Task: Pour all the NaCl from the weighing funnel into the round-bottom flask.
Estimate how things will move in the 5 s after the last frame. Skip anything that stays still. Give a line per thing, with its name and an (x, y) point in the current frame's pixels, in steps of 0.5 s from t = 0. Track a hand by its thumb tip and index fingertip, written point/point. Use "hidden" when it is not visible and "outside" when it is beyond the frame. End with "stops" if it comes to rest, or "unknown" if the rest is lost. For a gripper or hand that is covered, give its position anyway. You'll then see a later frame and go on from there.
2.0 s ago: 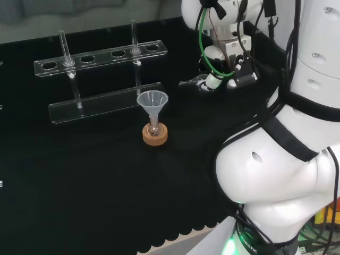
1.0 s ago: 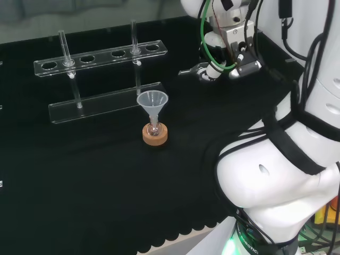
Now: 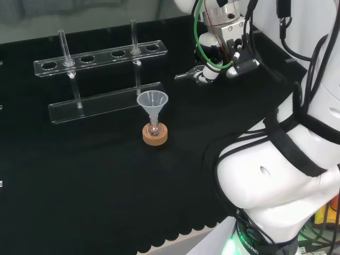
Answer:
glass weighing funnel: (193, 73) (188, 78) (185, 81) (183, 83) (181, 84) (178, 84) (178, 84) (177, 84) stops
robot hand: (199, 79)/(203, 70) (194, 83)/(198, 74) (192, 86)/(194, 77) (190, 87)/(192, 77) (187, 88)/(190, 78) (185, 88)/(187, 78) (184, 88)/(186, 78) (183, 88)/(185, 78) stops

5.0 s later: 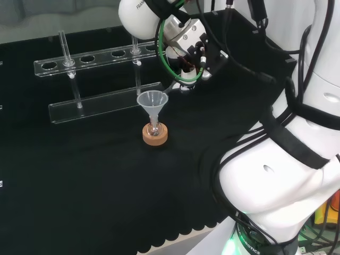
glass weighing funnel: (175, 84) (174, 84) (173, 84) (172, 84) (172, 84) (171, 84) (171, 84) stops
robot hand: (181, 88)/(183, 78) (180, 88)/(182, 78) (179, 87)/(180, 77) (179, 87)/(180, 77) (178, 87)/(179, 76) (177, 87)/(178, 76) (176, 86)/(177, 76) (175, 86)/(176, 76) (175, 86)/(175, 76) stops

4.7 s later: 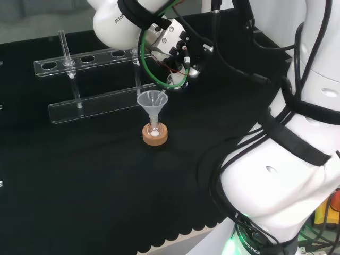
glass weighing funnel: (168, 84) (168, 85) (167, 85) (166, 86) (166, 78) (165, 71) (164, 64) (168, 80) (168, 84) hidden hidden
robot hand: (173, 86)/(174, 76) (172, 86)/(173, 76) (171, 87)/(172, 77) (171, 87)/(171, 77) (170, 80)/(170, 70) (170, 73)/(169, 64) (170, 66)/(168, 57) (175, 82)/(171, 73) (175, 85)/(171, 76) (174, 85)/(169, 77) (173, 86)/(168, 78)

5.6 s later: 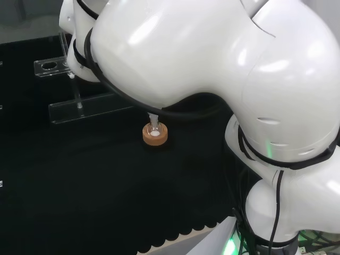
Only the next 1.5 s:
robot hand: (171, 87)/(166, 79) (172, 87)/(166, 79) (174, 80)/(168, 73) (176, 71)/(171, 63)

